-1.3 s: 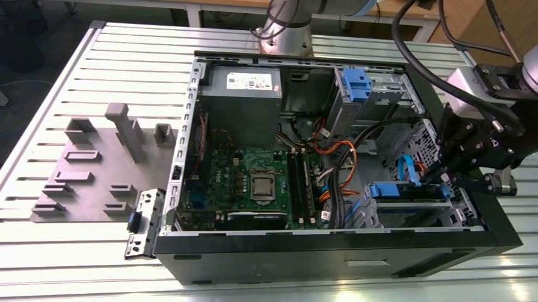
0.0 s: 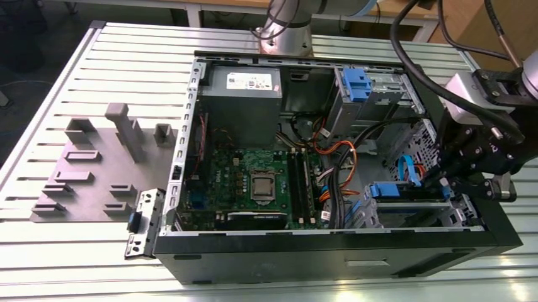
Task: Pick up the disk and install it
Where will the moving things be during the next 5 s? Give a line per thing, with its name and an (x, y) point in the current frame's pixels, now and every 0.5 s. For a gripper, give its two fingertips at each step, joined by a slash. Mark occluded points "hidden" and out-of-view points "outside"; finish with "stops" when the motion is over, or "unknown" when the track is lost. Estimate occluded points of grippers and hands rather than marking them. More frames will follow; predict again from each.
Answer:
black robot gripper: (422, 180)/(425, 185) (422, 180)/(424, 185) (421, 181)/(424, 186) (421, 182)/(423, 187) (421, 182)/(423, 187) (420, 181)/(423, 188) (419, 176)/(425, 193) (420, 173)/(428, 194) (422, 170)/(431, 194) (427, 164)/(435, 188) (431, 158)/(440, 183)

